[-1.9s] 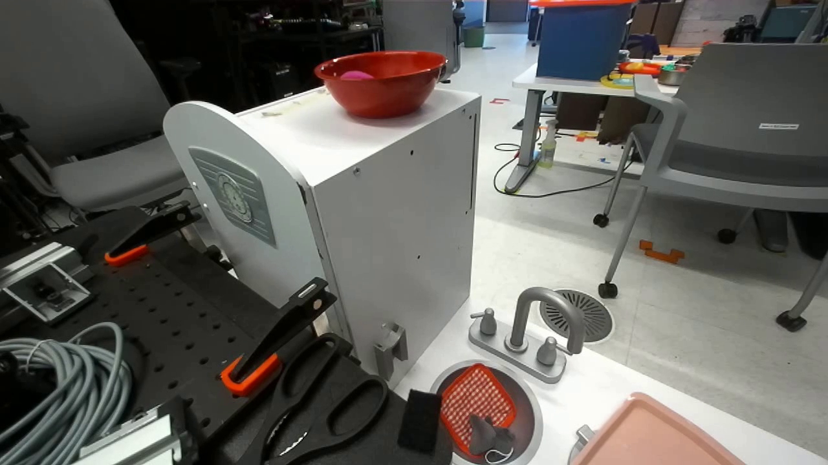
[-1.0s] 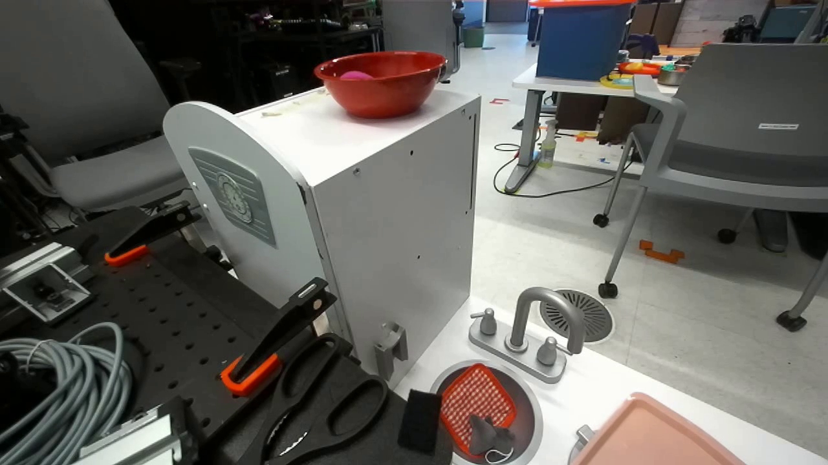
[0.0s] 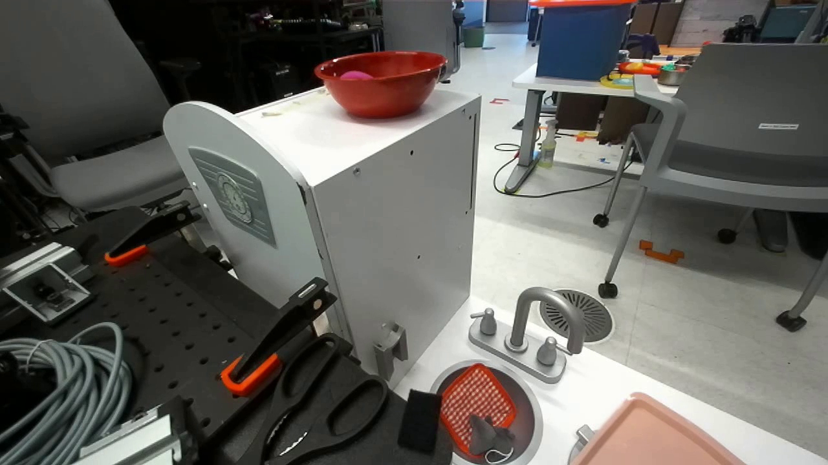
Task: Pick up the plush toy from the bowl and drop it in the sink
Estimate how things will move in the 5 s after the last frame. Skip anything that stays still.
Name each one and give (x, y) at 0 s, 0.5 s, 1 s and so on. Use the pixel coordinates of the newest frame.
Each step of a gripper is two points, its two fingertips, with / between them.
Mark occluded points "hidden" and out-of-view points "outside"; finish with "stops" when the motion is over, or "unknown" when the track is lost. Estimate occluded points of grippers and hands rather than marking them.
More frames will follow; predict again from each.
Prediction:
black robot gripper: outside outside outside outside outside (322, 36)/(396, 30) (332, 41)/(406, 32) (336, 43)/(409, 35) (339, 47)/(410, 39) (339, 57)/(409, 48) (342, 64)/(409, 54)

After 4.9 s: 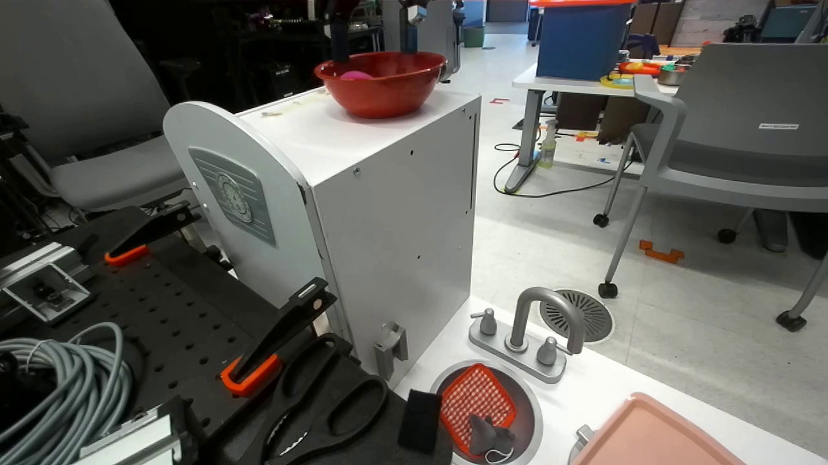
magenta plush radish: (358, 90) (358, 90) (358, 90) (358, 90) (364, 92) (371, 94) stops
black robot gripper: (342, 65)/(409, 54) (344, 63)/(412, 54) (346, 62)/(413, 54) (350, 72)/(406, 64) (355, 75)/(397, 70) (362, 77)/(385, 75) (368, 78)/(376, 77) (369, 65)/(377, 64) (365, 29)/(379, 27) (352, 10)/(396, 7) (353, 27)/(407, 21)

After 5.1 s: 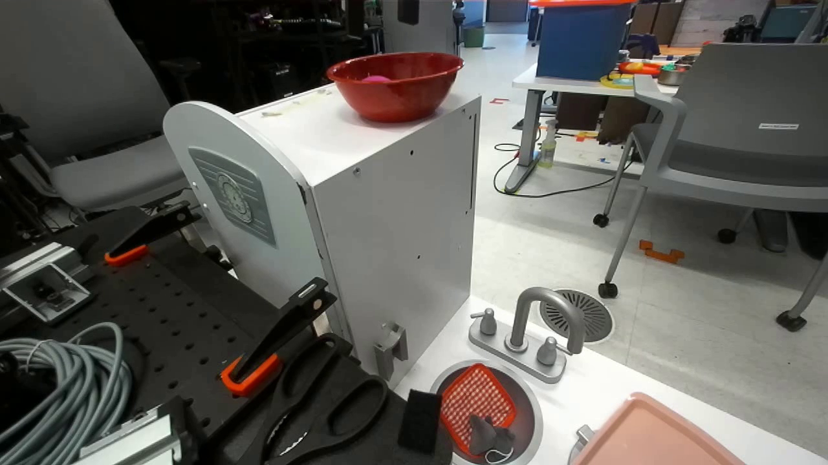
magenta plush radish: (376, 94) (376, 94) (376, 94) (377, 94) (378, 93) (379, 87) (378, 69) (374, 23) hidden hidden hidden
black robot gripper: (353, 30)/(409, 23) (355, 49)/(408, 43) (357, 67)/(407, 63) (361, 80)/(403, 77) (369, 79)/(392, 80) (375, 75)/(387, 79) (376, 66)/(389, 74) outside outside outside outside

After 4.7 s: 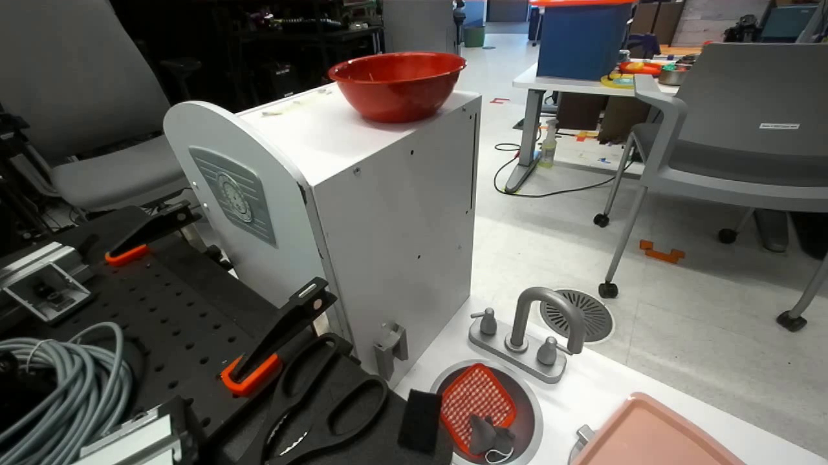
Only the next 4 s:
magenta plush radish: hidden hidden (498, 40) (488, 363) (512, 461) stops

